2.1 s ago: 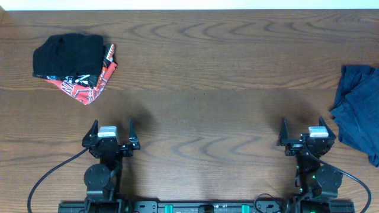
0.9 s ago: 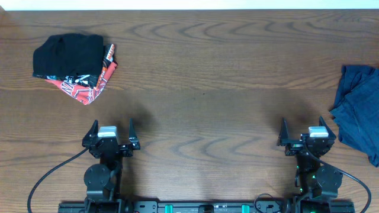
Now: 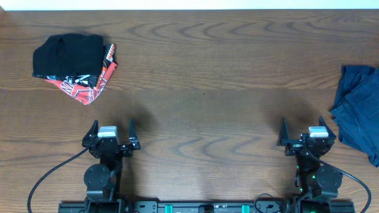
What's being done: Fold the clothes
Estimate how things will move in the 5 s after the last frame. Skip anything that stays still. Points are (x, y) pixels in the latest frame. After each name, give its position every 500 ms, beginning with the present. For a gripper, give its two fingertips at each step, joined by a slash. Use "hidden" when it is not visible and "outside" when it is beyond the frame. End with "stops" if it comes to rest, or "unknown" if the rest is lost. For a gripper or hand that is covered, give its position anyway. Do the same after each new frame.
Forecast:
blue shorts: (360, 115) (360, 115) (360, 115) (360, 115) (360, 115) (360, 115) (360, 114) (352, 102) (316, 80) (217, 48) (242, 77)
folded navy garment: (360, 104) (360, 104) (360, 104) (360, 104) (360, 104) (360, 104) (360, 104) (354, 98) (344, 89) (336, 79) (336, 79)
robot's left gripper: (98, 121)/(130, 120) (98, 121)/(130, 120) (98, 122)/(130, 119) (98, 122)/(129, 118) (97, 108)/(129, 104) (100, 109)/(131, 103) (100, 109)/(131, 104) (101, 109)/(131, 104) (101, 109)/(131, 104) (101, 109)/(131, 104) (108, 101)/(138, 97)
robot's right gripper: (284, 118)/(318, 117) (284, 118)/(318, 117) (284, 118)/(318, 118) (295, 114)/(330, 119) (300, 94)/(334, 97) (338, 93)/(369, 98) (354, 110)/(373, 115) (365, 112)/(365, 112) (315, 2)/(315, 2) (225, 42)/(225, 42) (282, 50)/(282, 50)

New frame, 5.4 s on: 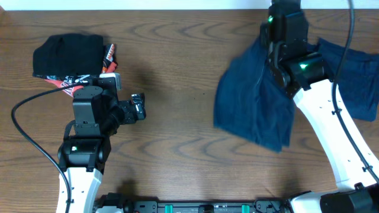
blue shorts: (261, 98) (228, 58) (223, 50) (264, 89) (281, 109) (283, 116) (285, 118) (287, 118) (285, 118) (262, 112) (252, 109)
robot's left gripper: (115, 98)/(143, 95) (115, 96)/(144, 94) (115, 94)/(143, 91) (115, 94)/(143, 91) (115, 94)/(143, 92) (129, 93)/(156, 93) (181, 97)/(204, 103) (209, 104)/(225, 124) (218, 99)/(220, 102) (197, 76)/(198, 77) (182, 84)/(183, 84)
robot's right gripper: (282, 12)/(282, 12) (191, 22)/(191, 22) outside outside (186, 11)/(186, 11) (277, 25)/(307, 24) (328, 55)/(358, 66) (328, 58)/(358, 69) (329, 61)/(355, 70) (317, 82)/(337, 88) (297, 70)/(297, 70)

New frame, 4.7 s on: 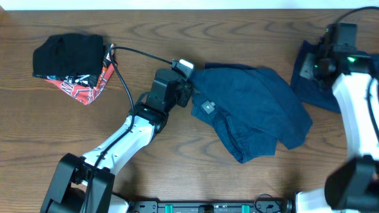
blue shorts: (252, 109) (252, 109) (252, 109) (252, 109) (250, 109) (249, 109) (232, 102) (221, 98) (219, 98) (218, 94) (219, 87)
folded navy garment: (336, 79) (338, 80) (346, 86) (351, 93) stops
robot's left gripper: (184, 78)/(184, 78) (182, 85)/(183, 85) (182, 85)/(183, 85) (182, 84)/(183, 85) (183, 81)/(184, 81) (183, 81)/(184, 81) (171, 59)/(172, 59) (161, 65)/(161, 66) (161, 67)/(161, 67) (158, 69)/(159, 69) (129, 63)/(130, 63)
robot's right gripper: (307, 68)/(315, 71) (305, 79)/(305, 79) (351, 110)/(351, 110) (337, 103)/(354, 112) (292, 125)/(307, 132) (292, 128)/(292, 128) (303, 104)/(314, 110) (266, 139)/(276, 143) (254, 140)/(257, 141) (266, 117)/(266, 117) (334, 64)/(334, 64)

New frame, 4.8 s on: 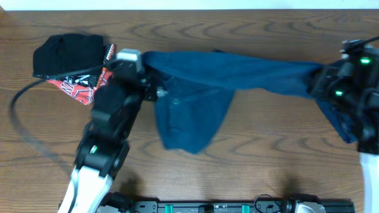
blue shorts: (216, 88) (226, 90) (235, 92) (228, 78) (222, 77) (222, 77) (222, 77) (222, 77) (220, 79) (214, 84) (216, 87)
robot's left gripper: (144, 58)/(145, 58) (113, 82)/(114, 83) (138, 48)/(139, 48) (138, 49)/(154, 49) (120, 64)/(149, 63) (132, 104)/(159, 101) (150, 113)/(164, 107) (155, 113)/(163, 107) (157, 120)/(157, 120) stops
robot's right gripper: (316, 71)/(316, 71) (372, 59)/(372, 59) (355, 19)/(355, 19) (286, 11)/(299, 14) (292, 43)/(309, 47) (277, 96)/(295, 102) (269, 112)/(285, 118) (269, 112)/(285, 118) (268, 120)/(285, 126) (265, 128)/(268, 129) (283, 116)/(283, 116)

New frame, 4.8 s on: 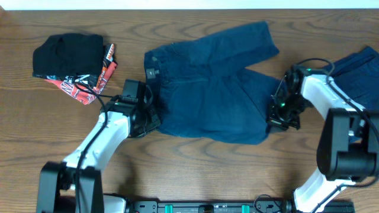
blue shorts: (212, 87) (222, 87) (221, 89) (219, 92) (218, 93) (218, 93) (219, 93) (225, 96) (225, 114) (225, 115) (217, 114)
robot's left gripper: (154, 126)/(155, 125) (151, 108)/(152, 108) (151, 112)/(152, 112) (151, 112)/(152, 112) (151, 112)/(152, 112) (151, 113)/(152, 112) (151, 114)/(151, 114) (153, 126)/(154, 126) (141, 125)/(141, 125) (142, 115)/(143, 115) (145, 108)/(146, 108)
robot's right gripper: (269, 132)/(269, 132) (285, 92)/(299, 95) (272, 146)/(285, 149) (261, 148)/(273, 151) (261, 150)/(270, 154) (262, 154)/(273, 158) (267, 142)/(267, 142) (290, 116)/(290, 116) (313, 112)/(313, 112) (304, 97)/(304, 97) (276, 84)/(276, 84)

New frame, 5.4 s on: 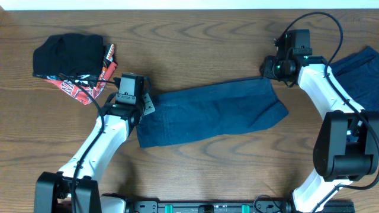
blue shorts: (210, 112) (210, 112) (210, 112) (210, 110) (208, 110) (206, 110) (205, 111) (204, 112) (199, 112) (190, 111) (188, 111)
robot's left gripper: (138, 104)/(144, 102) (125, 94)/(138, 87) (146, 109)/(153, 106) (149, 120)/(156, 117) (146, 126)/(154, 123) (128, 129)/(153, 117) (135, 126)/(153, 117) (145, 122)/(145, 121) (145, 116)/(146, 116) (143, 105)/(143, 104) (142, 103)/(143, 103)
robot's right gripper: (261, 68)/(271, 71) (282, 82)/(288, 83) (249, 102)/(254, 102) (250, 78)/(259, 79) (260, 82)/(270, 83) (250, 96)/(260, 96) (250, 98)/(259, 98) (248, 83)/(256, 83) (204, 94)/(208, 93) (171, 117)/(175, 115) (201, 91)/(207, 89)

